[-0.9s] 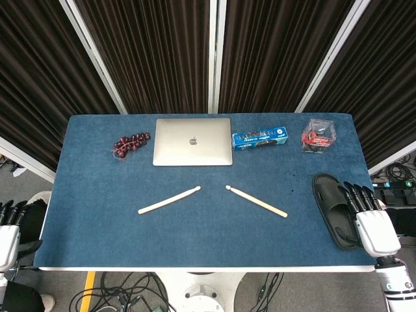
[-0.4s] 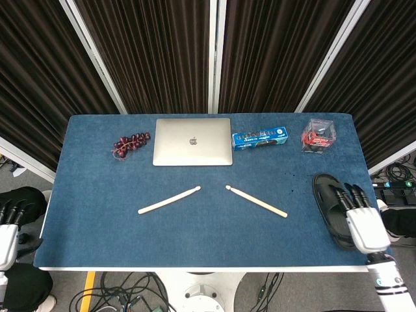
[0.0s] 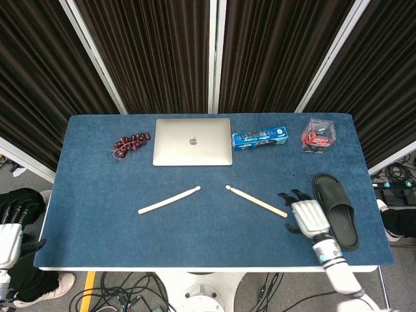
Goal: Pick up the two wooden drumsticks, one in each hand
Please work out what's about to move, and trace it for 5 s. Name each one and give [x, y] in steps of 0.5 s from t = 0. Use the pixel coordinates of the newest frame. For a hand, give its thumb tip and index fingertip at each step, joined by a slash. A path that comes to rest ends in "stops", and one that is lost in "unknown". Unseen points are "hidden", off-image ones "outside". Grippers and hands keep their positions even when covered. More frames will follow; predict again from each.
wooden drumstick: [257, 201] [257, 201] [257, 201] [256, 199] [254, 197] [255, 184] [264, 161] [271, 163] [272, 165] stops
left robot hand: [46, 240]/[29, 208] [45, 242]/[31, 209] [45, 243]/[31, 209] [45, 243]/[31, 208] [58, 236]/[51, 201] [84, 222]/[85, 193] [124, 213]/[127, 192] [148, 212]/[155, 194] [150, 212]/[157, 196] stops
right robot hand: [286, 225]/[279, 194] [276, 216]/[271, 197] [274, 214]/[270, 198] [272, 212]/[269, 198] [272, 209]/[267, 195] [276, 197]/[271, 184] [288, 177]/[283, 163] [294, 179]/[289, 164] [294, 181]/[289, 167] [293, 182]/[289, 168] [294, 184]/[290, 170]

